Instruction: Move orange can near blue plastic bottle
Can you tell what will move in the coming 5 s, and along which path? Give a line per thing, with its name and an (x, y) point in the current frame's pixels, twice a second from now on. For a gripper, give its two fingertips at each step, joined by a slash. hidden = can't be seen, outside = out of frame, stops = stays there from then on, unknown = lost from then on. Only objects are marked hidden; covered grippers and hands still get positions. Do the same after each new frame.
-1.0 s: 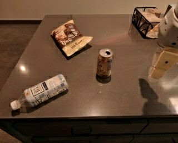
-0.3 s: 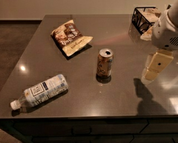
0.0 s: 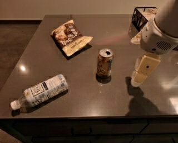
orange can: (105, 63) (105, 63) (105, 63) (105, 63) (105, 63) (100, 63) (94, 63) (88, 66) (81, 72) (79, 74) (78, 73)
robot gripper: (134, 85)/(131, 41) (121, 83)/(120, 43) (112, 80)/(113, 44) (108, 77)/(110, 44) (104, 74)/(105, 47) (98, 72)/(100, 49) (93, 69)/(94, 52) (87, 70)/(88, 55) (79, 77)/(81, 61) (77, 79)/(79, 63) (78, 83)/(77, 59)

